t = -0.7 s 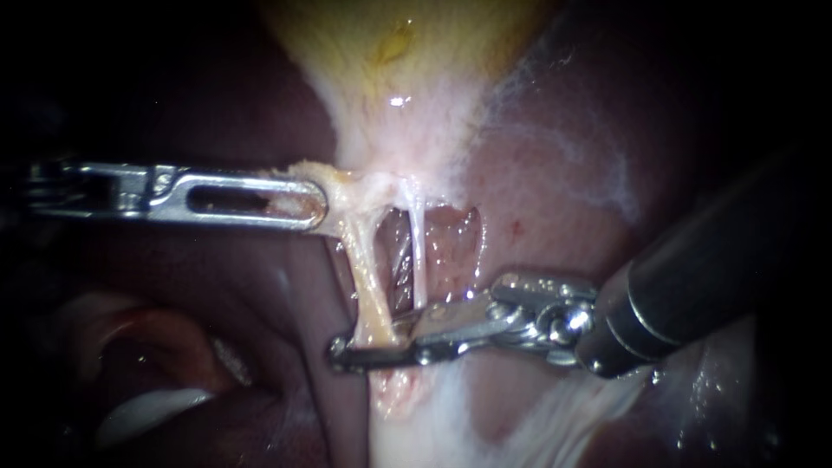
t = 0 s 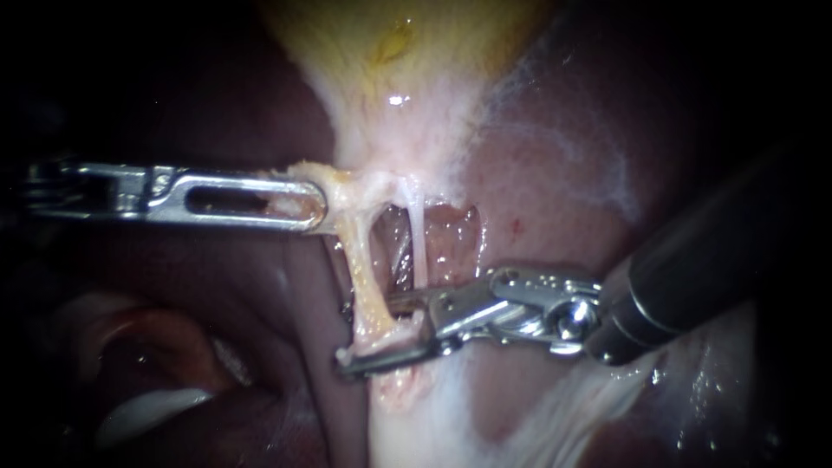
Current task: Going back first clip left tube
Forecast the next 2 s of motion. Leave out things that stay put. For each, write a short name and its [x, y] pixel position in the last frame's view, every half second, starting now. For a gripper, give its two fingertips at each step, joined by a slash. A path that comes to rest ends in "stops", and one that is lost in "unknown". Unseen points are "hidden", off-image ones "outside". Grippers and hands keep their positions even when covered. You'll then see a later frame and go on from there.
right gripper: [346, 309]/[343, 372] [367, 295]/[370, 361] [388, 281]/[397, 350] [444, 255]/[445, 330] [489, 240]/[492, 319]

